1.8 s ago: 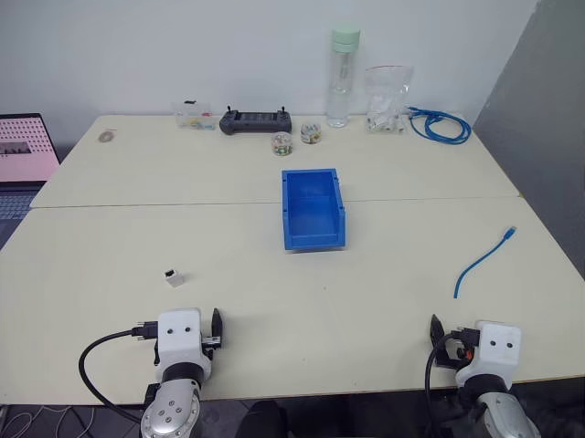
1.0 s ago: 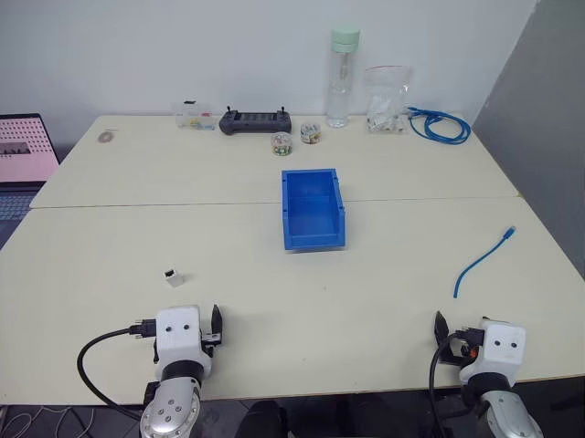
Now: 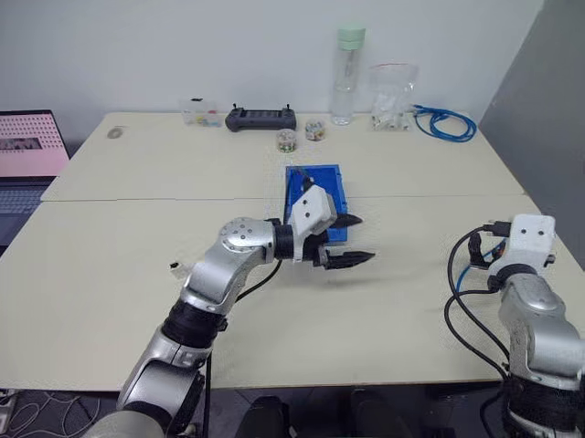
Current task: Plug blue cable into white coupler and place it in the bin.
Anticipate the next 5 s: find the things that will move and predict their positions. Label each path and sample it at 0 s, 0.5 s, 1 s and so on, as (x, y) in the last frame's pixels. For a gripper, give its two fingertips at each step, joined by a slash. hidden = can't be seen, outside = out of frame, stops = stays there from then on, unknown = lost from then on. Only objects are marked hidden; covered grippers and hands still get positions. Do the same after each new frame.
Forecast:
short blue network cable: (484, 255) (481, 252) (480, 250) (492, 260) (478, 265) (373, 272) (338, 280) (331, 280) (326, 279) (327, 279) (334, 277)
small white coupler: (179, 271) (177, 271) (175, 271) (180, 268) (163, 279) (174, 266) (175, 266) (173, 266) hidden hidden hidden
left gripper: (363, 220)/(376, 255) (377, 225)/(387, 259) (389, 229)/(397, 262) (390, 227)/(398, 261) (335, 253)/(343, 287) (255, 305)/(284, 319) (227, 325)/(260, 332) (248, 268)/(270, 290) (263, 262)/(267, 292) (274, 270)/(275, 295) (286, 279)/(287, 293)
right gripper: (476, 232)/(524, 237) (481, 227)/(520, 236) (489, 225)/(514, 234) (495, 225)/(503, 228) (456, 230)/(462, 225) (327, 261)/(329, 256) (303, 291)/(303, 275) (329, 294)/(344, 265) (344, 297)/(367, 270) stops

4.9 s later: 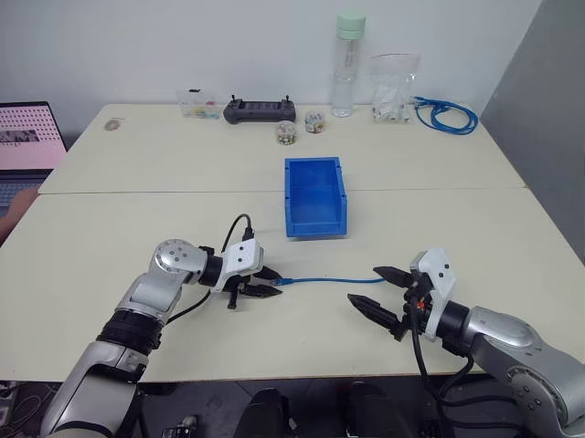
short blue network cable: (329, 278) (354, 273) (379, 268) (391, 275) (390, 280) (391, 277) (391, 274) (394, 257) (397, 247) (400, 248) (403, 249)
small white coupler: hidden hidden (171, 266) (172, 264) (174, 264) (174, 264) (173, 265) (178, 261) stops
left gripper: (282, 277)/(283, 292) (301, 287)/(303, 298) (321, 297)/(323, 303) (333, 313)/(335, 317) (340, 316)/(341, 320) (342, 312)/(343, 316) (334, 311)/(338, 319) (237, 292)/(267, 293) (175, 275)/(218, 266) (167, 267)/(205, 252) (171, 265)/(192, 253)
right gripper: (347, 295)/(373, 268) (345, 294)/(364, 275) (344, 293)/(355, 281) (331, 297)/(338, 290) (324, 305)/(329, 300) (326, 299)/(330, 295) (329, 294)/(332, 291) (335, 280)/(338, 277) (340, 273)/(342, 271) (344, 276)/(346, 273) (346, 276)/(348, 273)

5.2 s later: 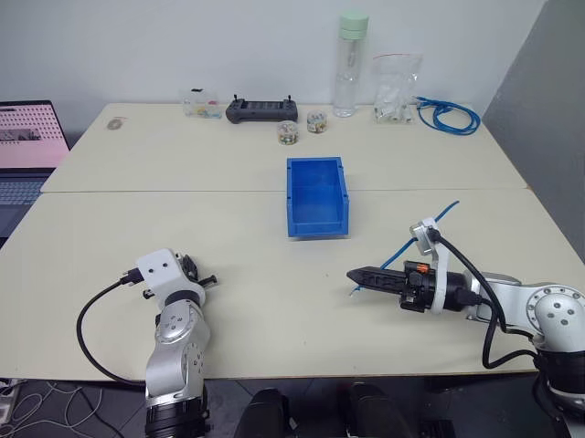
short blue network cable: (403, 249) (401, 232) (368, 217) (357, 218) (346, 220) (344, 216) (335, 216) (326, 221) (320, 225) (348, 224) (363, 129)
small white coupler: (180, 260) hidden (306, 287) (309, 286) (311, 285) (310, 286) (305, 287) (303, 290) (303, 293) (314, 297) (316, 193)
left gripper: (175, 264)/(186, 255) (260, 266)/(269, 275) (312, 284)/(317, 297) (314, 282)/(320, 295) (316, 280)/(322, 294) (314, 283)/(320, 296) (311, 285)/(316, 297) (309, 287)/(313, 300) (309, 285)/(316, 304) (310, 280)/(321, 315) (273, 228)/(310, 242)
right gripper: (346, 276)/(348, 273) (341, 276)/(342, 272) (312, 278)/(314, 270) (307, 278)/(306, 270) (301, 279)/(298, 271) (302, 279)/(299, 272) (297, 280)/(294, 273) (292, 284)/(290, 277) (287, 288)/(286, 281) (307, 283)/(307, 276) (314, 174)/(316, 170)

